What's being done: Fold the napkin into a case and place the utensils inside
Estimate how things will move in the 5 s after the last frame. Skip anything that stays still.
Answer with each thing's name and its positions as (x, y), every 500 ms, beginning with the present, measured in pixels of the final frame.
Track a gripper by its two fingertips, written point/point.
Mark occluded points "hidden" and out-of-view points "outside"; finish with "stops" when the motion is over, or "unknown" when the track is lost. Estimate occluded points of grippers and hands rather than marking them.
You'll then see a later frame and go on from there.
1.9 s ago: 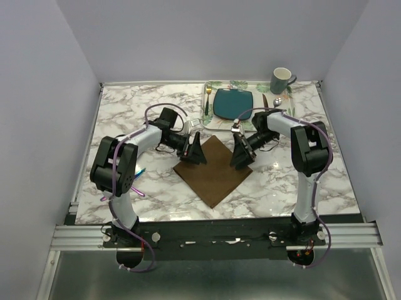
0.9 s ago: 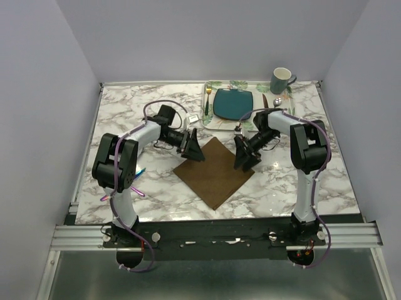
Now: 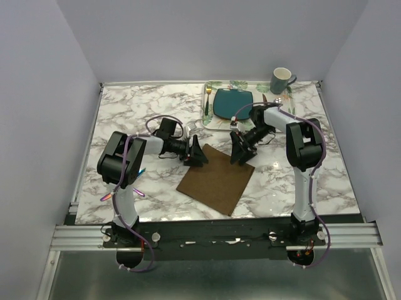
robot's left gripper: (202, 165)/(208, 161) (222, 146)/(228, 143) (216, 149)/(222, 144) (203, 163)/(209, 166) (197, 189)/(203, 189) (190, 172)/(194, 176) (200, 200)/(199, 204) (211, 201)/(209, 210) (211, 204)/(208, 213) (211, 206)/(210, 208) (218, 181)/(218, 181)
robot's right gripper: (231, 163)/(239, 164) (231, 164)/(238, 167) (233, 165)/(241, 170) (234, 160)/(243, 163) (236, 161)/(243, 163) (240, 176)/(246, 178) (238, 167)/(243, 168) (237, 166)/(243, 167) stops

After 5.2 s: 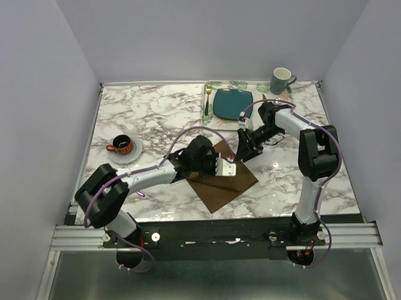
robot's left gripper: (220, 167)/(220, 167) (222, 142)/(222, 142) (222, 144)/(222, 144) (221, 146)/(221, 146) (222, 143)/(222, 143) (221, 138)/(222, 144) (203, 122)/(211, 131) (191, 153)/(200, 157) (199, 155)/(207, 156) (206, 160)/(212, 156) (202, 171)/(208, 165)
robot's right gripper: (236, 160)/(243, 161) (236, 155)/(243, 157) (237, 157)/(244, 158) (239, 160)/(245, 162) (239, 162)/(246, 163) (239, 162)/(246, 163) (242, 163)/(247, 164) (245, 172)/(250, 173) (235, 160)/(241, 161) (225, 168)/(230, 172) (229, 174)/(234, 180)

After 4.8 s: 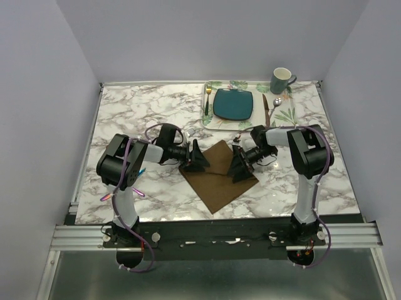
brown cloth napkin: (219, 177) (219, 178) (219, 178) (218, 179) (217, 180) (215, 181) (214, 181) (215, 181) (217, 185) (220, 189) (221, 189)
robot's left gripper: (203, 170)/(210, 165) (205, 169)/(210, 166) (224, 179)/(230, 174) (218, 164)/(223, 161) (196, 171)/(202, 167) (205, 169)/(210, 169) (206, 176)/(209, 174) (210, 167)/(213, 168) (202, 171)/(205, 173) (203, 184)/(207, 187) (224, 150)/(229, 159)
robot's right gripper: (228, 175)/(233, 181) (231, 172)/(235, 178) (232, 175)/(237, 181) (233, 177)/(238, 183) (234, 177)/(238, 184) (233, 173)/(238, 178) (230, 177)/(235, 181) (233, 167)/(238, 169) (241, 167)/(247, 168) (240, 164)/(247, 164) (249, 156)/(256, 158)

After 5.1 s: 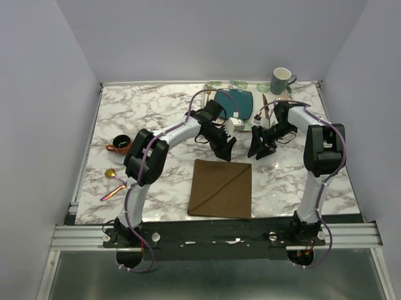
robot's left gripper: (227, 152)/(230, 160) (234, 162)/(236, 168) (234, 167)/(234, 167) (231, 169)/(231, 169) (233, 168)/(233, 168) (233, 168)/(233, 168) (232, 167)/(232, 167) (216, 153)/(217, 163) (202, 156)/(204, 164) (199, 160)/(201, 166) (198, 163)/(198, 165)
robot's right gripper: (248, 156)/(256, 159) (248, 158)/(256, 161) (246, 159)/(254, 164) (244, 156)/(251, 163) (239, 158)/(245, 165) (241, 164)/(244, 168) (241, 168)/(243, 169) stops

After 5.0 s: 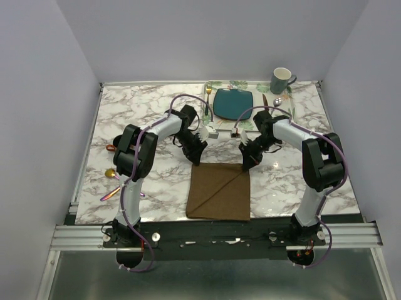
brown cloth napkin: (219, 192) (220, 192) (220, 191) (219, 174) (220, 170) stops
robot's left gripper: (198, 163)/(198, 165) (197, 165)/(198, 167) (196, 167)/(196, 167) (196, 151)/(196, 151) (193, 105)/(193, 105) (197, 172)/(197, 172) (199, 189)/(199, 189) (195, 172)/(197, 181) (199, 170)/(201, 172) (195, 184)/(197, 184) (201, 153)/(203, 155)
robot's right gripper: (243, 170)/(243, 170) (243, 170)/(243, 170) (243, 168)/(243, 168) (245, 158)/(245, 158) (245, 116)/(245, 116) (247, 175)/(247, 175) (247, 188)/(247, 188) (248, 184)/(247, 172) (245, 191)/(245, 187) (245, 185)/(246, 180) (247, 171)/(254, 163)

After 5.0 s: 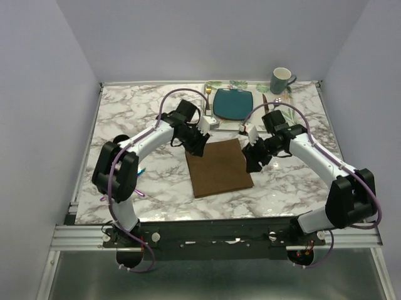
brown cloth napkin: (220, 168) (216, 177) (216, 181) (214, 181) (214, 181) (214, 179) (212, 180) (211, 182) (210, 184) (208, 183) (206, 182)
robot's left gripper: (201, 153)/(203, 155) (192, 181)/(192, 181) (190, 173)/(191, 174) (195, 174)/(196, 175) (197, 175)/(198, 176) (196, 177)/(197, 177) (196, 179)/(197, 179) (198, 179)/(198, 179) (193, 175)/(193, 175) (190, 173)/(190, 173) (190, 173)/(190, 173)
robot's right gripper: (247, 171)/(254, 163) (250, 176)/(261, 178) (248, 178)/(255, 181) (246, 163)/(253, 165) (248, 172)/(254, 175) (250, 166)/(250, 166) (243, 168)/(243, 168) (232, 180)/(232, 180) (230, 178)/(230, 178) (227, 179)/(227, 179) (230, 187)/(230, 187)

